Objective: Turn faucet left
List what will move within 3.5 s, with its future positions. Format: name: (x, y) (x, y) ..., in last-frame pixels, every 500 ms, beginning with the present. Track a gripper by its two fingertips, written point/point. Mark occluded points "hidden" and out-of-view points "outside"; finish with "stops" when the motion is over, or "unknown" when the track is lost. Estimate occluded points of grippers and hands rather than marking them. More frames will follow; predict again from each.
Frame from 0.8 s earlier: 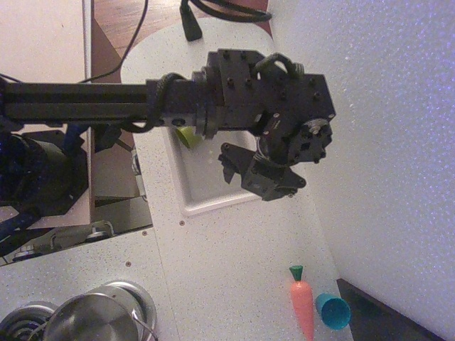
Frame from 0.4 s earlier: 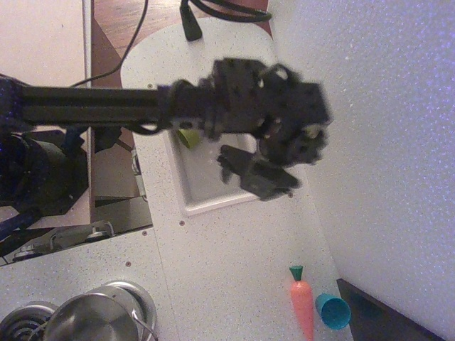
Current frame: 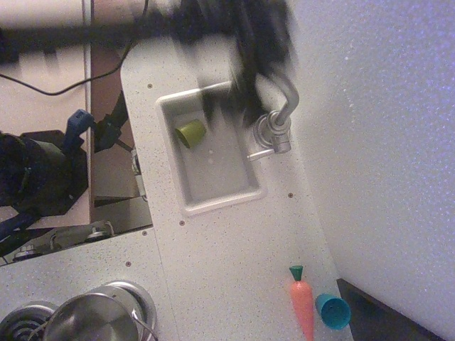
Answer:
silver curved faucet: (274, 104) (275, 101) (277, 99) stops
black robot gripper: (209, 122)/(245, 129) (207, 113)/(242, 121) (206, 102)/(241, 108) (209, 94)/(243, 98) (192, 127)/(228, 135) (189, 154)/(226, 168) stops

